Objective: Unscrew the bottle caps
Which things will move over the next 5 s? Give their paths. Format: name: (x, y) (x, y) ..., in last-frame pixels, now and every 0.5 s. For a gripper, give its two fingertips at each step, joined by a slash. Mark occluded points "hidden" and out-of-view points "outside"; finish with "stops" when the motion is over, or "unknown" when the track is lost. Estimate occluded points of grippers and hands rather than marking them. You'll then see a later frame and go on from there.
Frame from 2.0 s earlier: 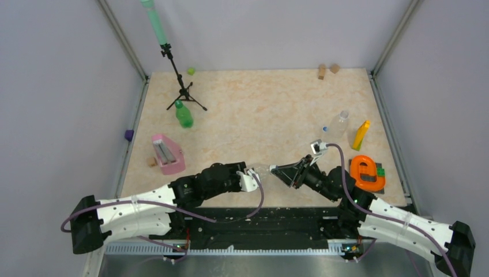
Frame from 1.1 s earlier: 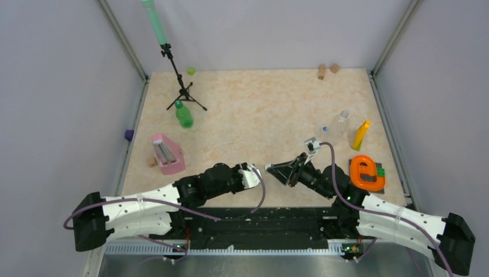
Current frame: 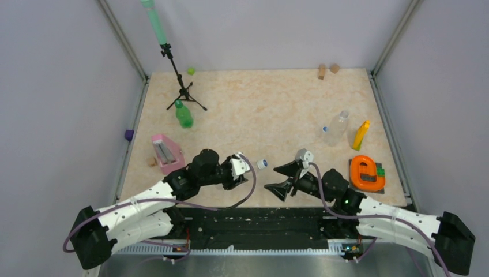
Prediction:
robot's left gripper: (244, 169)/(247, 180) (244, 161)/(248, 171) (246, 163)/(250, 173) (247, 163)/(250, 173) (247, 163)/(250, 173) (246, 163)/(250, 173) (247, 163)/(251, 173) (245, 169)/(248, 180) (245, 172)/(248, 181) (243, 160)/(248, 170) (246, 162)/(250, 173)
robot's right gripper: (265, 184)/(273, 169) (269, 167)/(278, 162) (270, 163)/(275, 161) (270, 163)/(276, 161) (268, 165)/(274, 163) (264, 168)/(270, 165) (268, 165)/(271, 164) (262, 167)/(264, 164) (260, 178)/(266, 169) (273, 165)/(279, 160) (270, 165)/(276, 163)

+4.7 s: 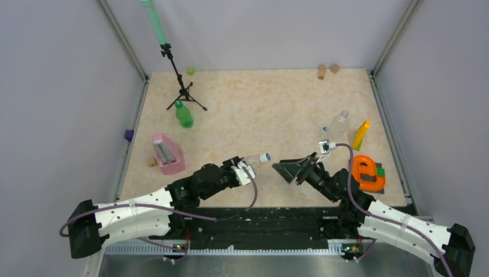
robot's left gripper: (245, 159)/(250, 169) (246, 162)/(251, 172) (249, 163)/(253, 173) (247, 165)/(252, 175) (248, 176)/(251, 186) (244, 164)/(248, 174) (241, 157)/(246, 167) (241, 158)/(245, 167) (242, 160)/(246, 169) (242, 161)/(246, 171) (242, 165)/(246, 175)
robot's right gripper: (273, 164)/(280, 161) (271, 162)/(276, 160) (270, 163)/(273, 162) (269, 164)/(271, 163) (264, 170)/(265, 167) (259, 169)/(267, 159) (263, 161)/(270, 159) (265, 158)/(270, 158) (265, 159)/(268, 159) (263, 163)/(265, 162) (259, 161)/(261, 160)

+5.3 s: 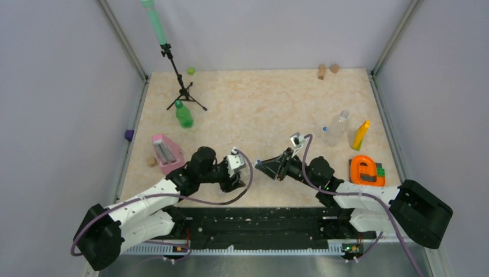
clear plastic bottle with white and blue cap: (236, 175) (236, 170) (235, 166) (238, 169) (238, 170) (238, 173) (237, 177) (238, 175) (238, 169) stops
robot's left gripper: (243, 175)/(246, 185) (241, 167)/(246, 176) (240, 160)/(246, 169) (242, 161)/(246, 171) (243, 163)/(247, 173) (243, 167)/(247, 177) (246, 180)/(248, 189) (245, 169)/(248, 178) (245, 161)/(250, 171) (242, 154)/(246, 164) (242, 158)/(245, 168)
robot's right gripper: (256, 165)/(258, 163) (254, 169)/(259, 165) (259, 164)/(265, 161) (266, 160)/(271, 159) (265, 162)/(267, 162) (262, 164)/(265, 163) (259, 167)/(261, 165) (256, 168)/(260, 163) (264, 159)/(268, 158) (267, 161)/(271, 162) (265, 162)/(267, 163)

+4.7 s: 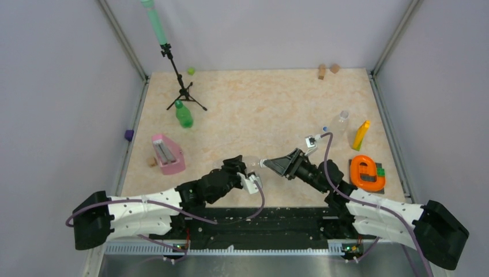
clear plastic bottle with white and blue cap: (238, 166) (238, 166) (238, 168) (238, 174) (239, 176) (240, 173) (240, 171) (239, 169) (238, 171) (238, 176) (238, 170)
robot's left gripper: (242, 157)/(246, 167) (242, 159)/(245, 168) (242, 162)/(245, 172) (247, 169)/(249, 180) (246, 172)/(249, 182) (245, 164)/(248, 175) (243, 158)/(247, 169) (243, 159)/(247, 169) (243, 161)/(247, 172) (247, 172)/(249, 183) (247, 169)/(249, 180)

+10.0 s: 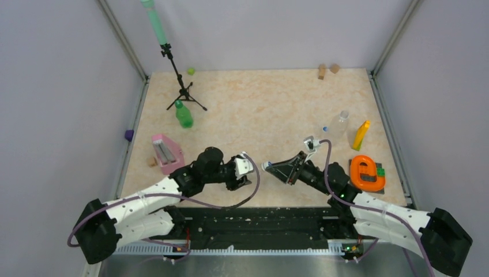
robot's left gripper: (248, 171)/(251, 181) (251, 177)/(252, 187) (250, 175)/(252, 184) (253, 178)/(253, 188) (253, 179)/(253, 188) (253, 183)/(251, 192) (250, 173)/(251, 181) (246, 166)/(249, 175) (244, 162)/(247, 171) stops
robot's right gripper: (267, 167)/(269, 165) (268, 168)/(270, 166) (270, 167)/(271, 165) (273, 172)/(274, 169) (272, 171)/(274, 168) (269, 174)/(270, 169) (268, 165)/(271, 160) (269, 163)/(275, 156) (271, 157)/(276, 156) (267, 158)/(272, 159) (266, 158)/(270, 159)

